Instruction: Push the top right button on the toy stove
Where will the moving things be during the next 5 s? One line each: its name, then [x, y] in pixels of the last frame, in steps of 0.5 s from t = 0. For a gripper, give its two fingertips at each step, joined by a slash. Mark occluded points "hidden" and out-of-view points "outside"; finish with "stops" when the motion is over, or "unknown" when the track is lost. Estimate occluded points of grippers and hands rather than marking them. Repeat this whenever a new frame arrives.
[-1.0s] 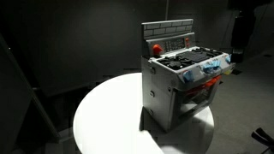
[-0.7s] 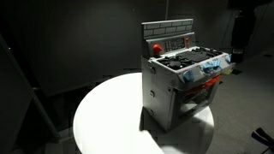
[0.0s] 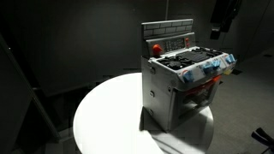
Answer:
black robot gripper: [214, 39]/[224, 32] [198, 29]/[213, 24] [196, 33]/[213, 29] [197, 36]/[214, 33] [195, 38]/[212, 35] [193, 39]/[210, 36] [191, 40]/[207, 36] stops

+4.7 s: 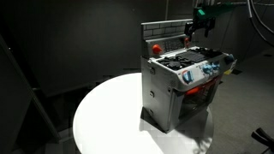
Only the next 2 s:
black robot gripper: [190, 41]/[206, 37] [191, 42]/[208, 38] [195, 42]/[211, 38] [206, 43]/[223, 38] [216, 47]/[234, 41]

